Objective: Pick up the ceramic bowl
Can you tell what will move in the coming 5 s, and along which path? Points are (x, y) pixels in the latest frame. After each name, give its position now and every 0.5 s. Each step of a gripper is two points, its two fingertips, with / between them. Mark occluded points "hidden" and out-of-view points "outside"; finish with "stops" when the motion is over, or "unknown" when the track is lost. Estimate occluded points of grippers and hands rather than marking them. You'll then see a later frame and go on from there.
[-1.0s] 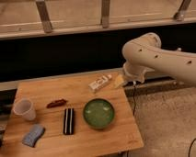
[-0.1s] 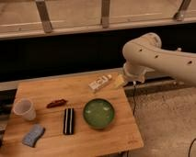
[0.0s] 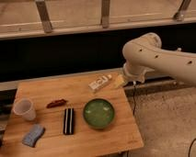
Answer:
green ceramic bowl: (99, 114) (99, 114) (99, 114) (99, 114) (99, 114) (99, 114) (99, 114) (99, 114) (99, 114) (98, 115) (98, 105)
robot's right gripper: (117, 89)/(139, 82) (117, 89)/(139, 82) (117, 89)/(139, 82) (116, 89)/(138, 82) (106, 97)/(126, 90) (105, 99)/(125, 92) (104, 105)/(123, 98) (104, 115)/(121, 109) (105, 119)/(115, 116) (109, 117)/(111, 116) (110, 109)/(111, 109)

